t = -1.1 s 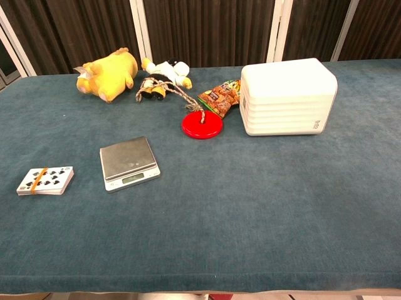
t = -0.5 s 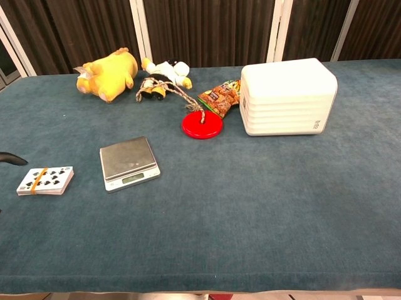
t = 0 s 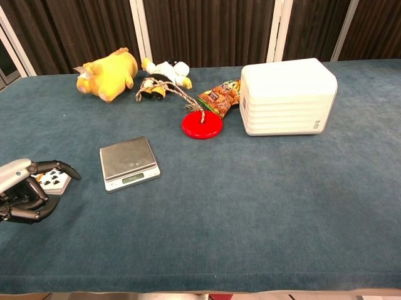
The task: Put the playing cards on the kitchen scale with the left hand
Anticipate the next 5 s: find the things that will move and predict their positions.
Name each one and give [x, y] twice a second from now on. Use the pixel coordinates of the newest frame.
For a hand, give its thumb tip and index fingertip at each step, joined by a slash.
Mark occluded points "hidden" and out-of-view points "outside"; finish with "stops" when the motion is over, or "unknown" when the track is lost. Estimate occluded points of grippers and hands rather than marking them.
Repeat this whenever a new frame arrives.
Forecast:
left robot hand: [58, 198]/[80, 178] [81, 197]/[102, 179] [92, 200]/[113, 183] [92, 202]/[114, 185] [89, 202]/[111, 185] [91, 204]/[113, 187] [89, 201]/[111, 185] [45, 157]/[70, 116] [21, 199]/[49, 152] [31, 199]/[55, 163] [37, 192]/[57, 163]

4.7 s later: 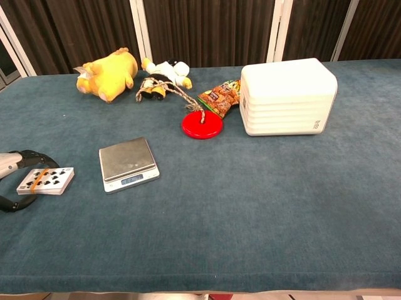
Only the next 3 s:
deck of playing cards with orange band: [46, 181] [46, 173] [52, 162] [86, 144] [124, 149] [127, 155] [127, 155]
left robot hand: [36, 196]/[58, 167] [39, 189]/[56, 160] [47, 178]/[60, 148] [82, 160]/[92, 129] [118, 163]/[129, 133] [111, 162]/[126, 128] [91, 151]/[108, 114]

